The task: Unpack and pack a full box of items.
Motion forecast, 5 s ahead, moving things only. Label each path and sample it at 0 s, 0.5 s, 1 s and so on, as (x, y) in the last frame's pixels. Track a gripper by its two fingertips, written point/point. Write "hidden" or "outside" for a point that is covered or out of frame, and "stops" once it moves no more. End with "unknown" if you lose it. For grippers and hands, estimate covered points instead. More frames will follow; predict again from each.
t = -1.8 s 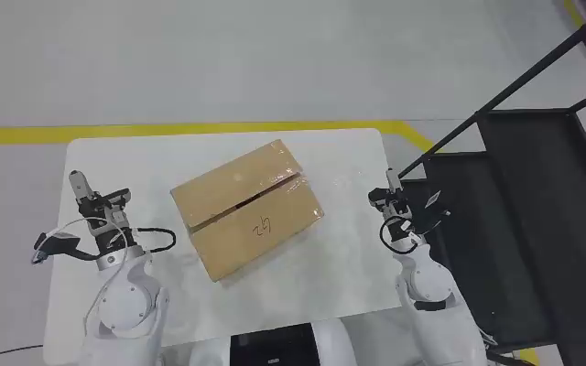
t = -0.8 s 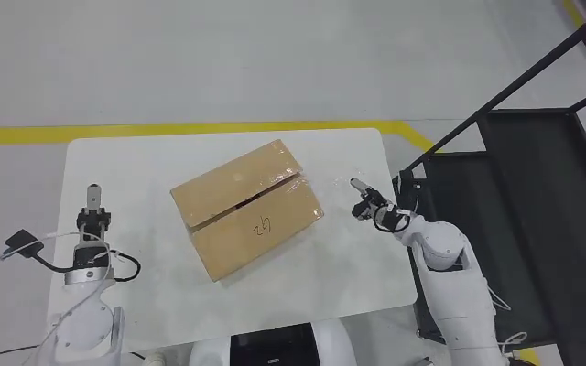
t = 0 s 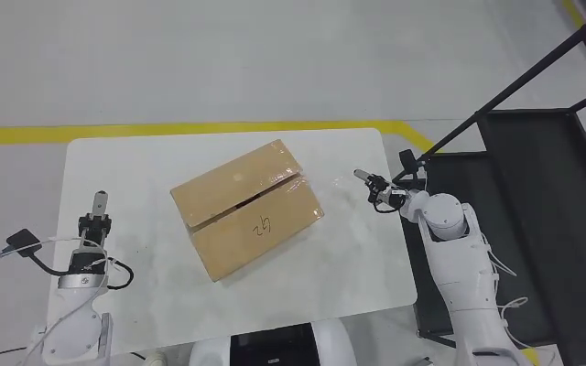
brown cardboard box: (247, 210) (247, 210) (247, 210) (247, 210) (247, 211) (240, 221) (235, 228) (235, 228) (234, 229) (225, 236) (220, 225)
robot's left gripper: (97, 212)/(102, 194) (98, 211)/(106, 193) (104, 209)/(110, 193) (109, 209)/(117, 194) (103, 210)/(111, 195) (69, 206)/(72, 190) (51, 205)/(47, 189) (60, 200)/(46, 189) (69, 201)/(58, 190) (69, 201)/(58, 190) (75, 203)/(65, 191)
robot's right gripper: (354, 170)/(372, 194) (340, 180)/(363, 200) (343, 192)/(346, 205) (335, 178)/(337, 191) (312, 190)/(321, 199) (300, 242)/(307, 239) (306, 231)/(317, 229) (310, 200)/(314, 209) (294, 188)/(300, 204) (304, 173)/(295, 205) (295, 117)/(281, 166)

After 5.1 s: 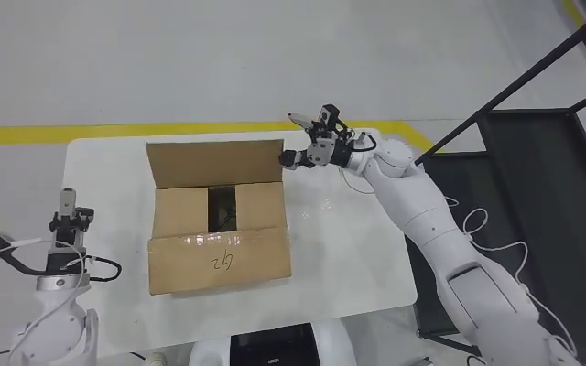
robot's left gripper: (78, 203)/(68, 191) (89, 205)/(82, 193) (97, 204)/(92, 191) (102, 200)/(99, 189) (102, 199)/(97, 189) (99, 198)/(94, 188) (93, 199)/(85, 190) (82, 205)/(67, 196) (80, 208)/(62, 200) (63, 234)/(48, 218) (76, 280)/(72, 258)
robot's right gripper: (292, 112)/(280, 161) (273, 114)/(279, 153) (276, 118)/(287, 152) (280, 193)/(304, 198) (276, 196)/(301, 199) (275, 234)/(297, 226) (273, 270)/(283, 252) (282, 316)/(282, 281) (288, 341)/(276, 293) (275, 275)/(272, 252) (291, 224)/(286, 218)

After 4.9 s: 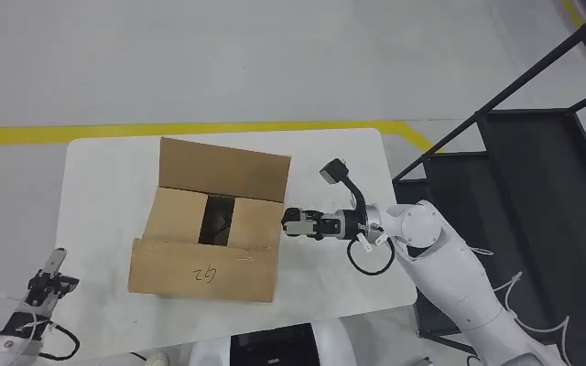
brown cardboard box: (211, 225) (211, 225) (230, 224) (238, 222) (244, 220) (244, 220) (233, 214) (233, 213) (233, 213) (233, 213) (232, 219)
robot's left gripper: (68, 271)/(59, 250) (119, 281)/(115, 261) (152, 280)/(149, 258) (174, 263)/(174, 240) (127, 256)/(114, 234) (135, 249)/(125, 226) (145, 241)/(135, 217) (140, 232)/(124, 210) (120, 238)/(102, 216) (117, 233)/(97, 213) (102, 231)/(71, 212)
robot's right gripper: (287, 230)/(283, 222) (297, 219)/(291, 217) (299, 216)/(294, 216) (312, 196)/(307, 203) (316, 208)/(327, 217) (299, 233)/(313, 242) (288, 198)/(297, 216) (294, 188)/(304, 203) (308, 225)/(322, 227) (290, 234)/(304, 230) (302, 275)/(299, 259)

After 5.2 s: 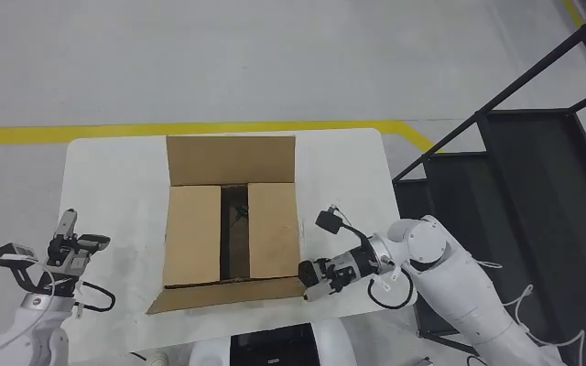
brown cardboard box: (232, 223) (232, 238) (229, 236) (228, 236) (224, 227) stops
robot's left gripper: (100, 230)/(69, 212) (99, 232)/(67, 214) (99, 232)/(66, 215) (101, 232)/(69, 215) (96, 235)/(63, 218) (98, 233)/(65, 216) (88, 229)/(49, 213) (74, 229)/(20, 218) (74, 222)/(24, 210) (122, 215)/(93, 198) (151, 214)/(134, 195)
robot's right gripper: (308, 299)/(300, 276) (276, 324)/(287, 294) (270, 319)/(283, 287) (273, 342)/(285, 304) (249, 323)/(276, 287) (251, 319)/(274, 284) (244, 274)/(266, 259) (213, 236)/(247, 235) (213, 236)/(246, 235) (176, 233)/(224, 225) (178, 226)/(225, 225)

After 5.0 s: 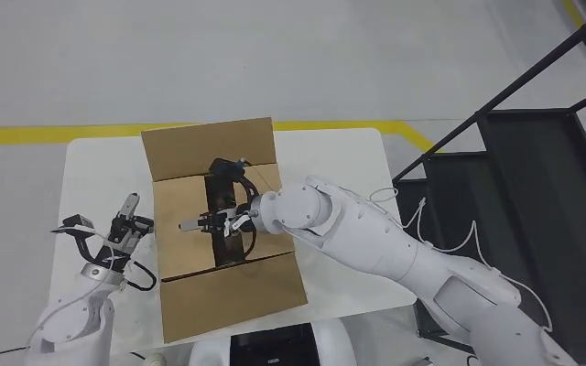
brown cardboard box: (224, 229) (237, 229) (226, 230) (220, 231) (216, 232) (210, 232) stops
robot's left gripper: (151, 214)/(134, 195) (159, 210)/(143, 190) (93, 205)/(44, 193) (63, 210)/outside (42, 218)/outside (52, 234)/outside (65, 236)/outside (101, 223)/(37, 203) (133, 226)/(87, 201) (106, 209)/(45, 190) (132, 207)/(77, 193)
robot's right gripper: (178, 226)/(225, 225) (189, 226)/(233, 227) (174, 233)/(217, 234) (151, 236)/(180, 240) (83, 255)/(134, 249) (52, 262)/(122, 251) (74, 268)/(144, 250) (61, 272)/(131, 251) (139, 216)/(174, 218) (193, 233)/(215, 230) (218, 230)/(233, 230)

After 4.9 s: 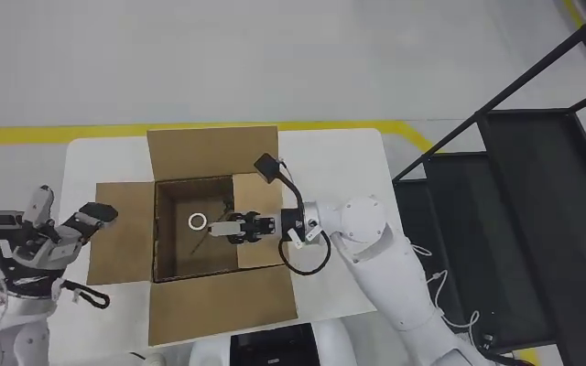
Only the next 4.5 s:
robot's left gripper: (109, 201)/(41, 191) (199, 227)/(193, 206) (230, 222)/(235, 205) (250, 204)/(241, 186) (284, 208)/(274, 182) (278, 199)/(270, 181) (222, 197)/(204, 195) (145, 195)/(92, 198) (46, 197)/outside (38, 218)/outside
robot's right gripper: (212, 230)/(228, 229) (247, 223)/(252, 228) (261, 227)/(262, 231) (266, 237)/(266, 238) (282, 255)/(277, 246) (291, 221)/(304, 235) (271, 201)/(295, 223) (268, 193)/(292, 211) (213, 214)/(263, 208) (187, 224)/(246, 211)

